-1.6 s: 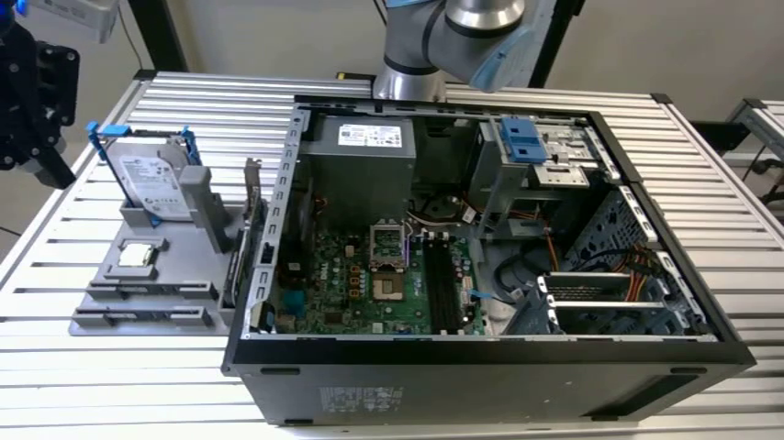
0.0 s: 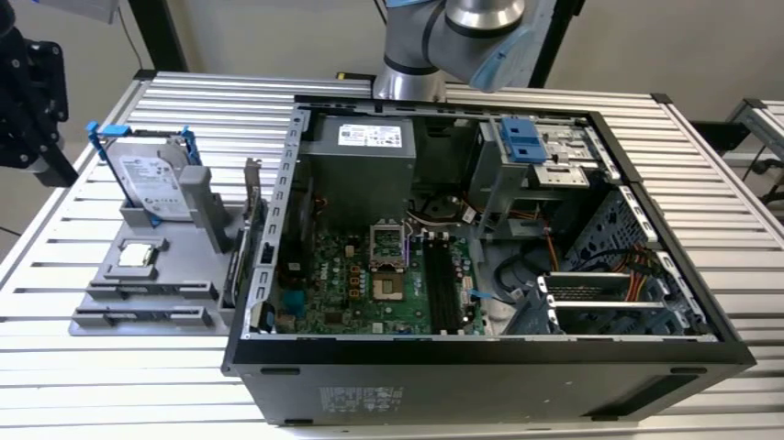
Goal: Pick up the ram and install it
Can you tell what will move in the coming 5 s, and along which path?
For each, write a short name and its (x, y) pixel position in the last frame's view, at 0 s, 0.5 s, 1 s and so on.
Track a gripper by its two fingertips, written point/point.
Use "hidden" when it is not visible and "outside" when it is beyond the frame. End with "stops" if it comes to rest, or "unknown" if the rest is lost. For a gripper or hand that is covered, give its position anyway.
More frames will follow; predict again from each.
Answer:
gripper: (64, 179)/(64, 179) (64, 179)/(64, 179) (64, 179)/(64, 179) (64, 179)/(64, 179) (64, 179)/(64, 179) (77, 134)/(30, 208) (77, 134)/(30, 208) (78, 135)/(32, 209) (80, 139)/(34, 213) (83, 143)/(38, 217) (86, 149)/(42, 222)

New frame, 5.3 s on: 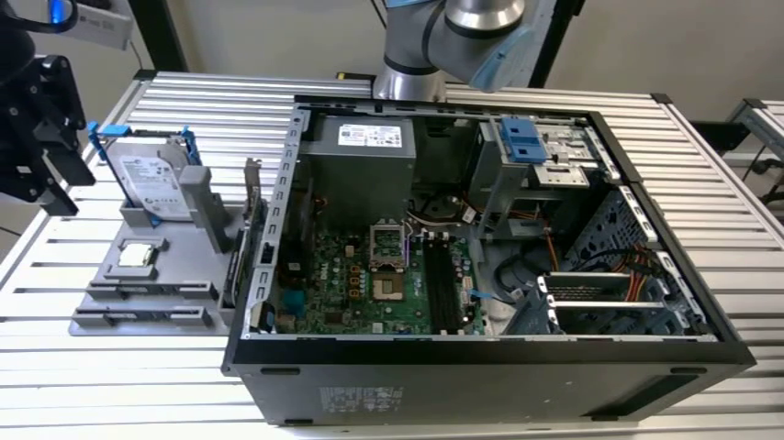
gripper: (88, 152)/(45, 225) (91, 157)/(49, 230) (93, 161)/(52, 234) (95, 163)/(54, 236) (97, 166)/(57, 239) (98, 170)/(58, 242) (102, 175)/(64, 248) (106, 182)/(70, 254) (109, 186)/(73, 258) (112, 190)/(76, 262) (115, 196)/(81, 267)

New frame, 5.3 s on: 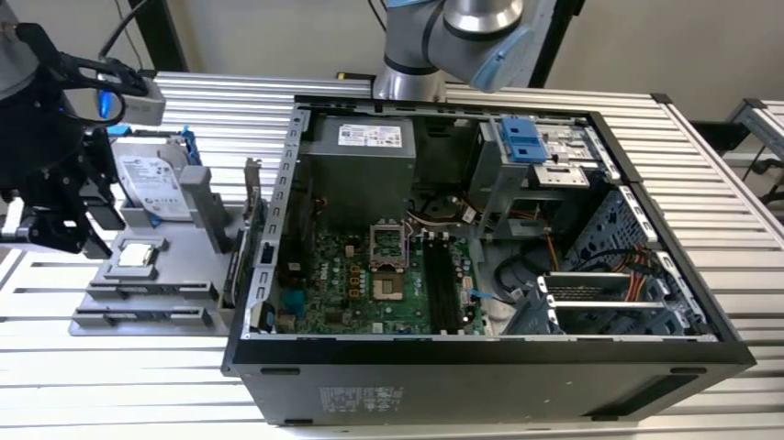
gripper: (117, 200)/(84, 271) (121, 206)/(89, 276) (124, 213)/(93, 283) (127, 219)/(96, 289) (133, 232)/(105, 301) (136, 238)/(108, 308) (138, 245)/(111, 314) (140, 253)/(113, 322) (141, 261)/(115, 332) (143, 267)/(117, 337) (146, 272)/(121, 341)

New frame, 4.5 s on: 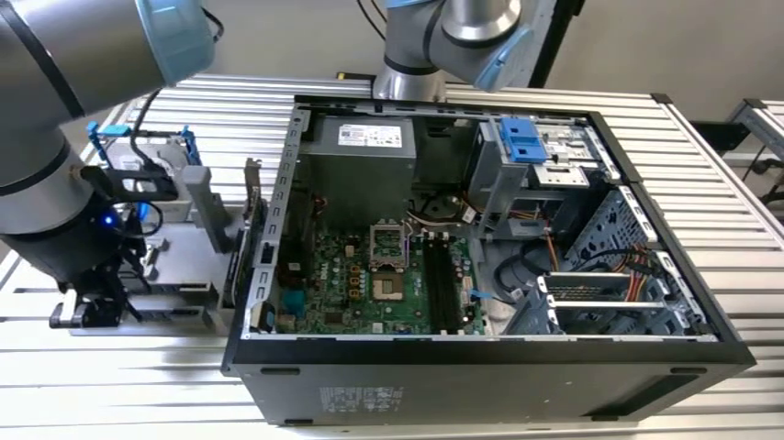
gripper: (143, 267)/(117, 337) (146, 272)/(121, 341) (150, 275)/(125, 344) (154, 275)/(129, 343) (155, 273)/(131, 340) (156, 275)/(132, 342) (156, 277)/(132, 344) (156, 277)/(132, 344) (149, 314)/(149, 314) stops

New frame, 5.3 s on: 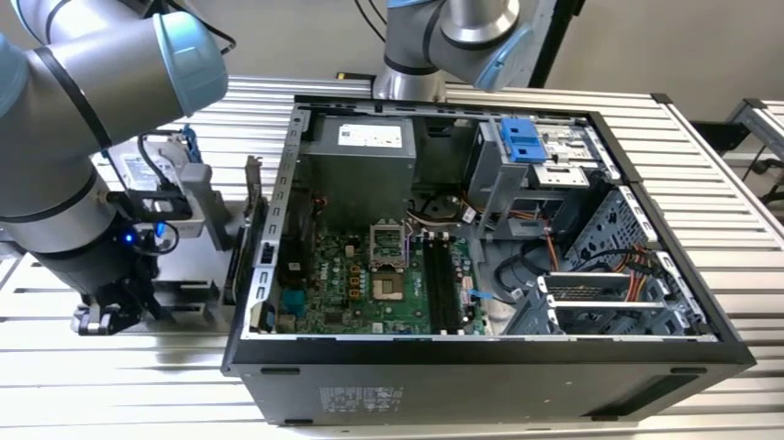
RAM stick: (141, 313) (141, 313) (141, 313) (140, 310) (136, 307) (133, 303) (131, 301) (128, 296) (126, 293) stops
gripper: (149, 314)/(149, 314) (149, 314)/(149, 314) (149, 314)/(149, 314) (148, 313)/(148, 313) (145, 309)/(145, 309) (142, 305)/(142, 305) (140, 302)/(140, 302) (137, 299)/(137, 299) (134, 295)/(134, 295) (131, 291)/(131, 291) (130, 289)/(130, 289)

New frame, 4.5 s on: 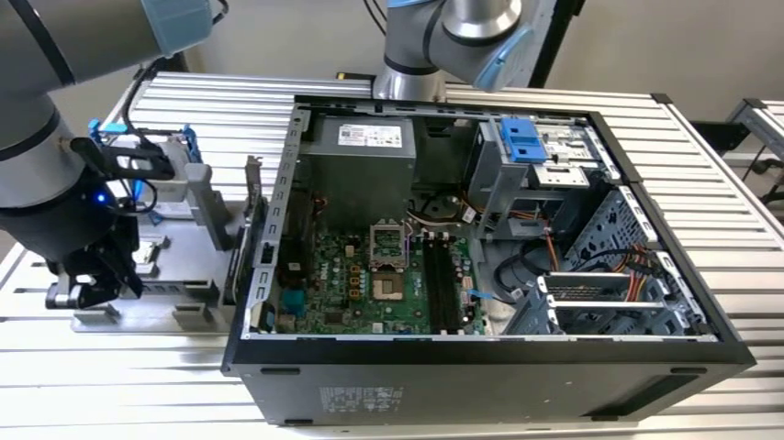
RAM stick: (124, 290) (123, 289) (122, 288) (121, 287) (120, 285) (117, 281) (113, 276) (109, 270) (105, 264) (101, 259) (98, 254)
gripper: (131, 291)/(131, 291) (130, 289)/(130, 289) (130, 289)/(130, 289) (130, 289)/(130, 289) (128, 287)/(128, 287) (125, 283)/(125, 283) (121, 277)/(121, 277) (117, 272)/(117, 272) (113, 267)/(113, 267) (109, 261)/(109, 261) (105, 257)/(105, 257)

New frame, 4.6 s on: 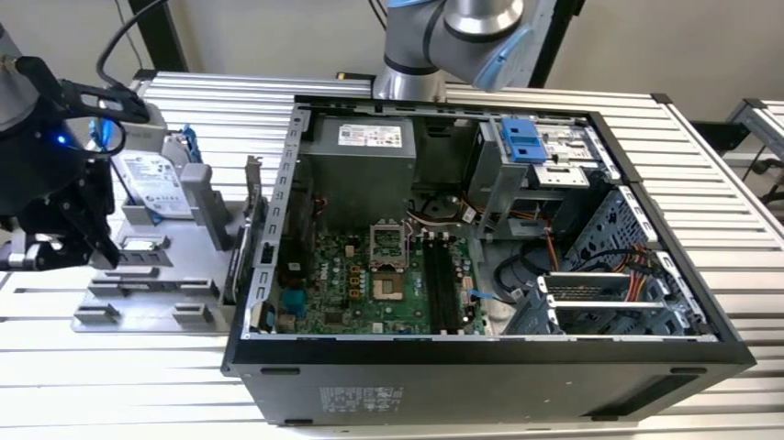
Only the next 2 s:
RAM stick: (100, 258) (97, 253) (94, 247) (91, 242) (88, 237)
gripper: (108, 260)/(108, 260) (104, 256)/(104, 256) (100, 250)/(100, 250) (95, 244)/(95, 244) (90, 238)/(90, 238)

